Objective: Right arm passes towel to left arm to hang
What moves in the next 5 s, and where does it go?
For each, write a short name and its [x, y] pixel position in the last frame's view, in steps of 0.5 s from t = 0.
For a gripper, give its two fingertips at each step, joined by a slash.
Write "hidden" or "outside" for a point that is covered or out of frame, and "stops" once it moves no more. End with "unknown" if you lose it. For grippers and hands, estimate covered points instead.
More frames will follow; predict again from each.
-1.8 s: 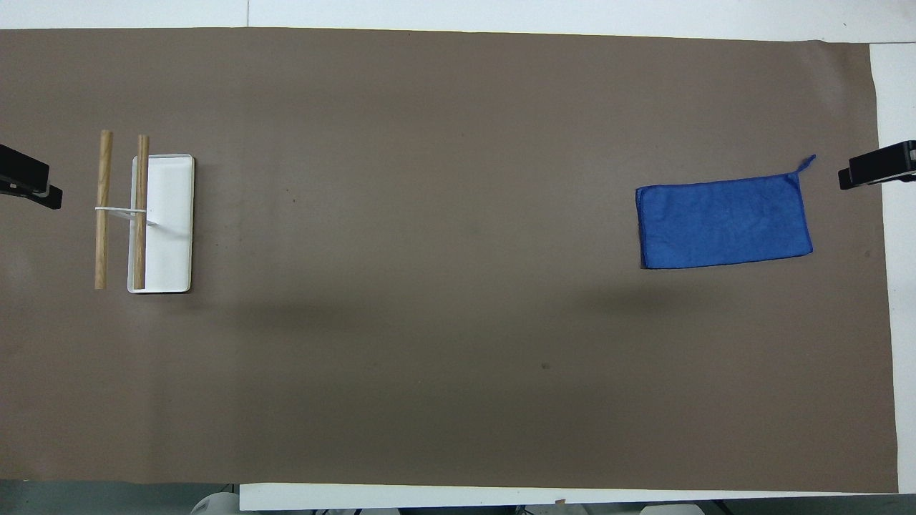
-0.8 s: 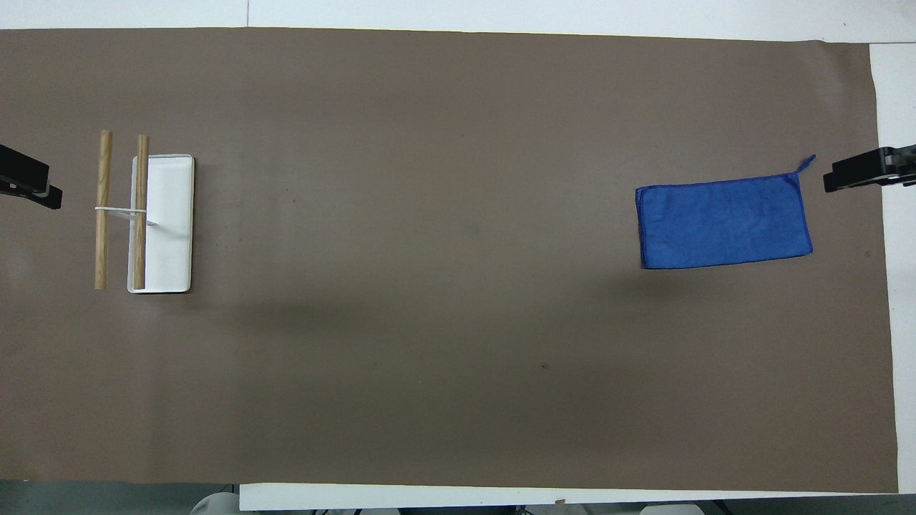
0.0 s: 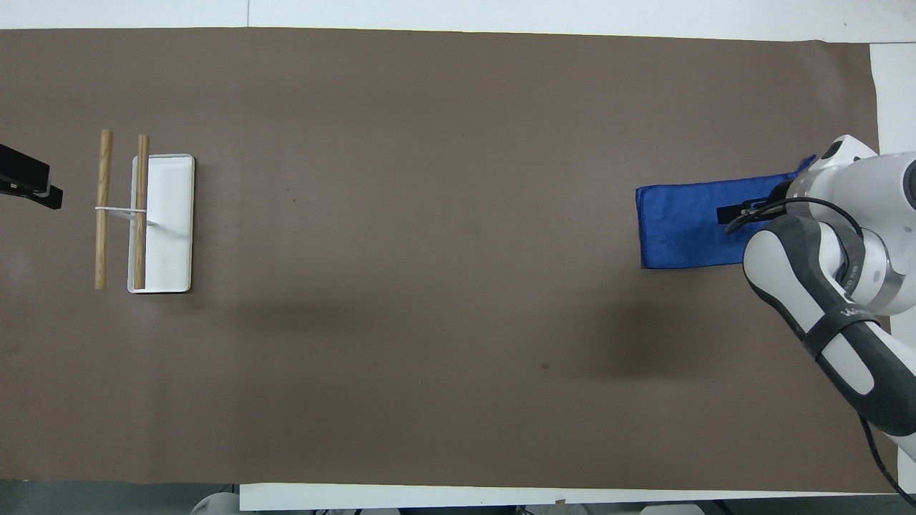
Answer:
blue towel: [723, 222] [723, 222] [723, 222] [724, 222] [723, 226] [638, 242] [538, 252] [431, 232] [383, 221] stops
robot's left gripper: [46, 199]/outside [46, 199]/outside [46, 199]/outside [46, 199]/outside [46, 199]/outside [46, 199]/outside [46, 199]/outside [55, 197]/outside [167, 175]/[152, 246] [270, 209]/[287, 276] [334, 205]/[356, 265]
robot's right gripper: [772, 206]/[720, 215] [774, 210]/[725, 219] [768, 208]/[721, 218] [758, 208]/[727, 217] [742, 214]/[739, 215] [708, 226]/[705, 226] [568, 236]/[565, 233] [444, 201]/[443, 197] [402, 192]/[401, 187] stops

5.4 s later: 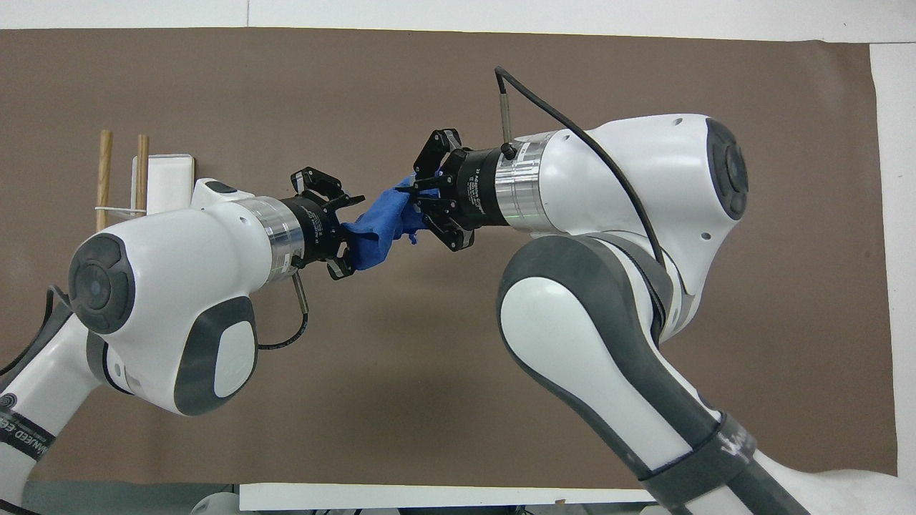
blue towel: [384, 225] [382, 226] [376, 225] [328, 201] [248, 196] [157, 181] [108, 172] [110, 183] [116, 193] [136, 193] [136, 193]
robot's left gripper: [351, 197]/[363, 227] [358, 209]/[358, 211] [356, 209]/[357, 210] [307, 180]/[307, 182] [213, 162]/[213, 164] [99, 159]/[99, 160] [14, 130]/[14, 132] [27, 173]/[28, 175] [27, 192]/[28, 202] outside outside
robot's right gripper: [401, 197]/[400, 192] [401, 197]/[400, 193] [406, 223]/[398, 187] [533, 236]/[482, 196] [739, 190]/[674, 191] [888, 187]/[814, 187] [908, 184]/[830, 189] stops

